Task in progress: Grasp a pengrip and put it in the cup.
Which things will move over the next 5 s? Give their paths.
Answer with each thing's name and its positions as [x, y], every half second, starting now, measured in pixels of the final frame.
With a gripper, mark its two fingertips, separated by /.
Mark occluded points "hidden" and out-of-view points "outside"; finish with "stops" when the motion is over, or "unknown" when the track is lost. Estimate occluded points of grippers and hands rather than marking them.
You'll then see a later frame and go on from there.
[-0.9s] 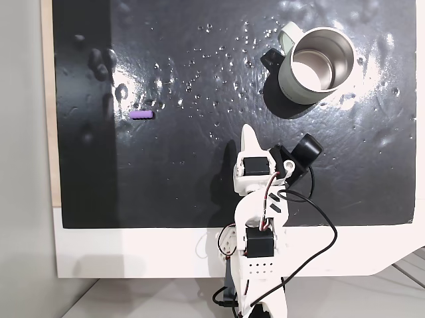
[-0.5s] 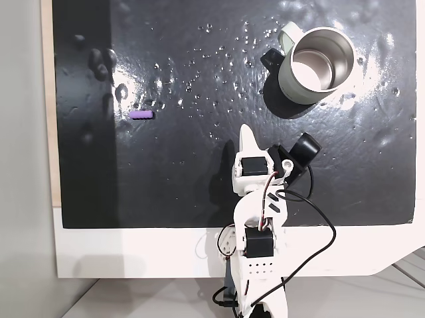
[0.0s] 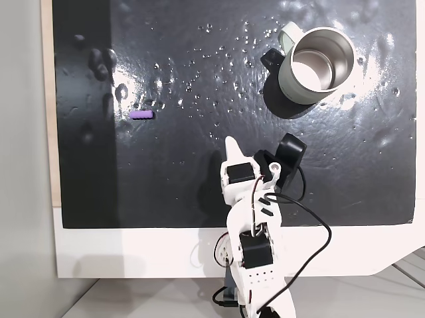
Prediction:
purple pen grip: [141, 115] [141, 115] [141, 115] hidden hidden hidden hidden hidden hidden [269, 79] [322, 60]
gripper: [234, 139]/[234, 139] [214, 132]/[216, 114] [186, 102]/[189, 68] [157, 101]/[154, 68] [148, 114]/[143, 84] [144, 122]/[139, 94] [147, 121]/[147, 119] [136, 107]/[136, 106] [138, 85]/[138, 84] [249, 84]/[249, 83] [335, 62]/[336, 60]

